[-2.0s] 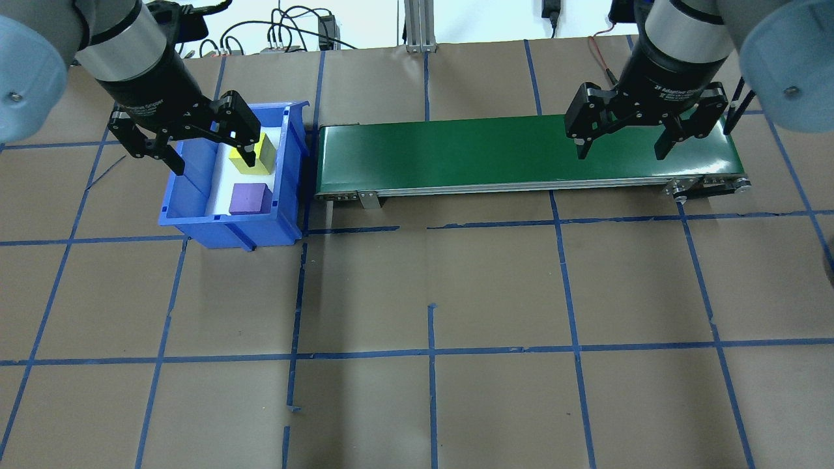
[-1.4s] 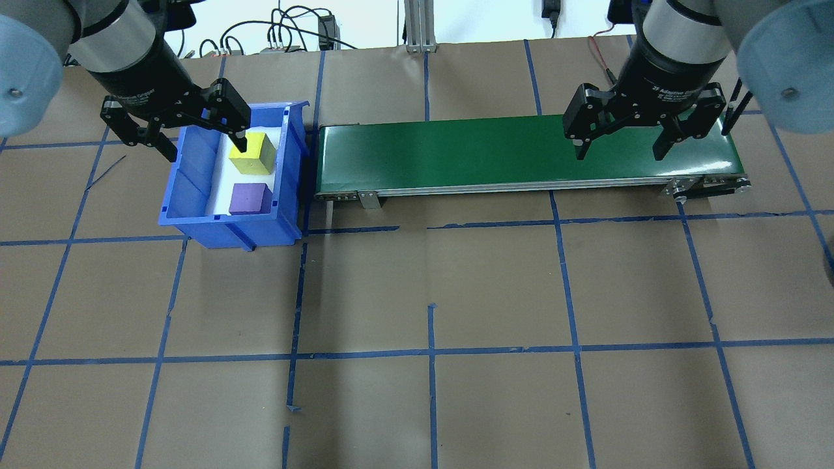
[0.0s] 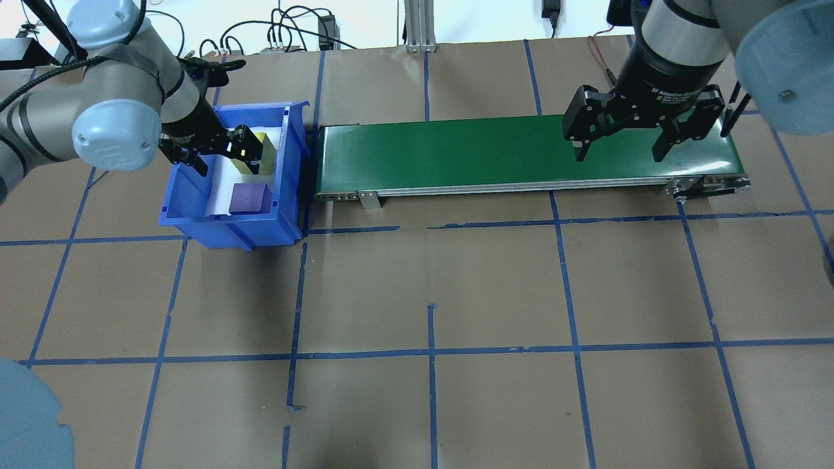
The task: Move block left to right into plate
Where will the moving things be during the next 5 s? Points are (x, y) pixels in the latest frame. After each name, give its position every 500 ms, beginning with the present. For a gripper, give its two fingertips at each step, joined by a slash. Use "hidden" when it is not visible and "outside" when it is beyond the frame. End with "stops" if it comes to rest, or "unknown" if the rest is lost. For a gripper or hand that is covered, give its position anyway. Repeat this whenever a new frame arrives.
robot's left gripper: (208, 172)/(254, 170) (218, 185)/(259, 183) (222, 193)/(263, 191) (226, 199)/(266, 197) (227, 201)/(267, 199) (225, 192)/(265, 190) (214, 162)/(255, 161) (208, 131)/(250, 130) (217, 124)/(257, 123) stops

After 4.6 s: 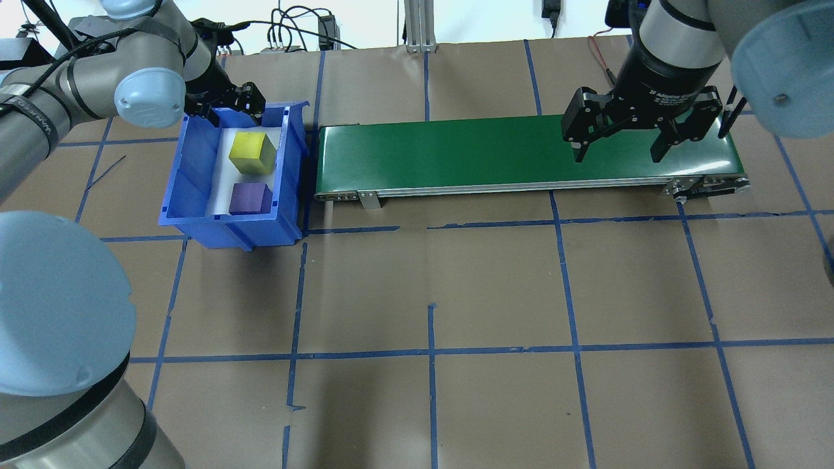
yellow block: (253, 154) (253, 154) (253, 154) (253, 154) (253, 154) (251, 149) (239, 102) (310, 87) (370, 108) (380, 130) (400, 129)
robot's left gripper: (220, 124)/(259, 122) (226, 126)/(264, 125) (230, 128)/(271, 126) (233, 134)/(274, 131) (239, 149)/(276, 147) (247, 156)/(272, 155) (225, 100)/(253, 99) (294, 72)/(326, 68) (359, 107)/(388, 102) (358, 123)/(402, 116) (352, 126)/(398, 118)

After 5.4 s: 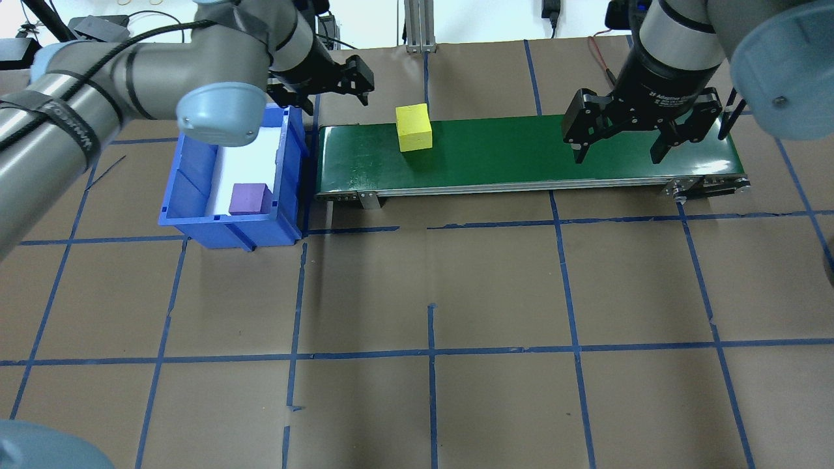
yellow block: (414, 128) (429, 127) (448, 126) (466, 125) (482, 124) (499, 124) (515, 123) (533, 122) (549, 121) (566, 120) (583, 120)
purple block: (250, 201) (250, 201) (250, 201) (250, 201) (250, 201) (250, 201) (250, 201) (249, 199) (235, 170) (244, 121) (295, 112)
robot's left gripper: (309, 110)/(360, 100) (214, 113)/(263, 112) (207, 148)/(251, 148) (213, 171)/(256, 171) (219, 185)/(261, 185) (224, 195)/(265, 195) (233, 204)/(266, 204) (240, 202)/(259, 202) (224, 173)/(244, 173) (217, 116)/(240, 114) (282, 101)/(306, 98)
robot's right gripper: (580, 157)/(651, 158) (584, 155)/(655, 156) (590, 152)/(662, 153) (596, 149)/(667, 151) (600, 147)/(672, 149) (627, 138)/(700, 143) (674, 93)/(738, 105) (672, 82)/(722, 85) (670, 97)/(714, 95) stops

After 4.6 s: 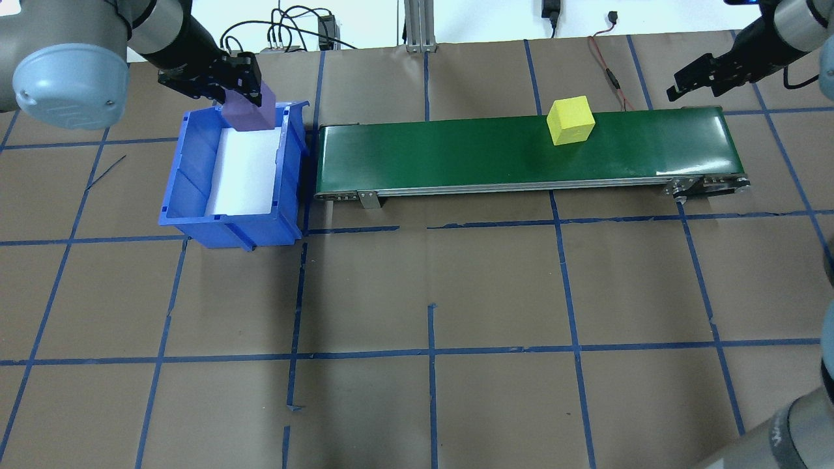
yellow block: (571, 120) (587, 120) (602, 119) (619, 118) (640, 117) (657, 116) (674, 116) (697, 116) (747, 124) hidden hidden
purple block: (249, 107) (314, 114) (348, 130) (362, 146) (378, 149) (395, 149) (412, 147) (429, 146) (445, 146) (460, 145) (482, 144)
robot's left gripper: (233, 105)/(257, 103) (302, 105)/(325, 102) (335, 130)/(368, 127) (331, 141)/(375, 136) (326, 126)/(373, 122) (291, 110)/(344, 107) (236, 120)/(298, 118) (222, 133)/(286, 131) (224, 137)/(289, 136) (224, 143)/(289, 142) (225, 148)/(289, 147)
robot's right gripper: (670, 96)/(712, 92) (672, 93)/(712, 91) (668, 94)/(708, 95) (663, 94)/(702, 98) (660, 96)/(700, 102) (658, 97)/(698, 105) (657, 104)/(694, 111) (678, 119)/(694, 120) (733, 124)/(750, 123) outside outside

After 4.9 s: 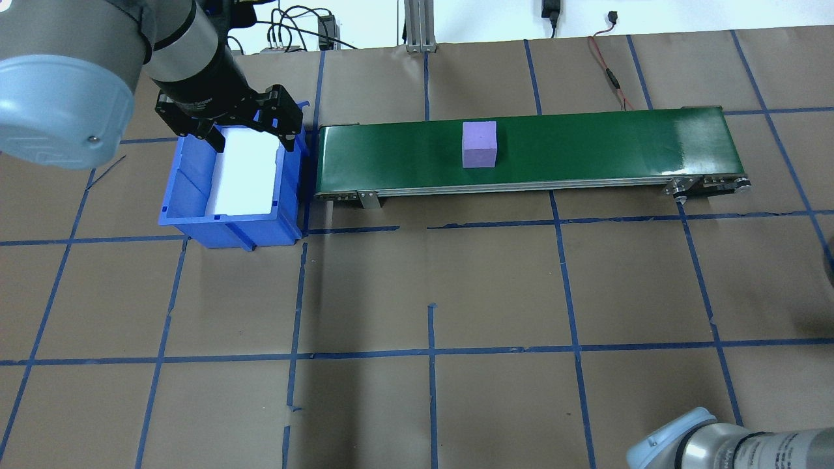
purple block: (480, 145) (497, 144) (515, 143) (534, 141) (552, 141) (566, 140) (584, 139) (604, 137) (625, 137) (643, 136) (668, 137)
robot's left gripper: (225, 146)/(289, 145) (226, 151)/(290, 150) (226, 151)/(291, 150) (228, 152)/(292, 150) (229, 152)/(293, 151) (228, 149)/(292, 147) (229, 148)/(293, 147) (228, 149)/(292, 148) (223, 152)/(288, 152) (212, 167)/(277, 167) (210, 168)/(275, 168)
robot's right gripper: outside outside outside outside outside (745, 133)/(795, 139) (663, 111)/(706, 116) (636, 115)/(678, 124) (631, 116)/(672, 128) (627, 120)/(668, 134) (645, 139)/(669, 145)

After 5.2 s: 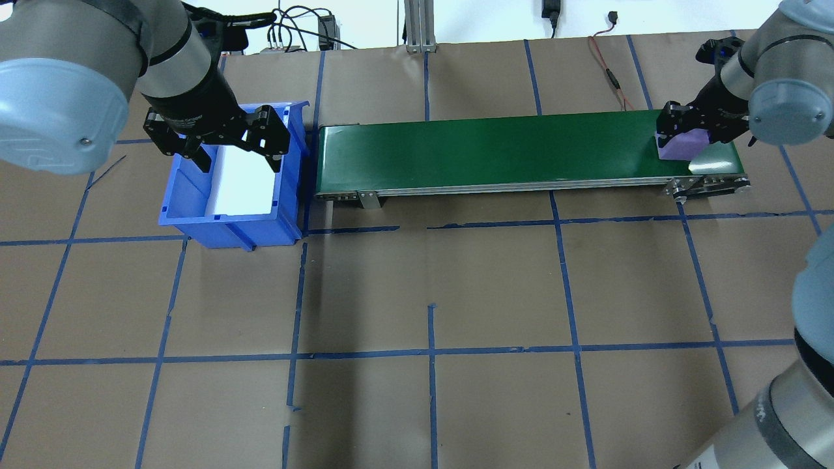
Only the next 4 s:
purple block: (683, 138) (736, 138) hidden hidden hidden hidden hidden hidden hidden
robot's right gripper: (665, 146)/(685, 149) (748, 151)/(769, 149) outside outside outside (779, 168)/outside (639, 137)/(705, 132) (571, 142)/(639, 139) (575, 143)/(646, 139)

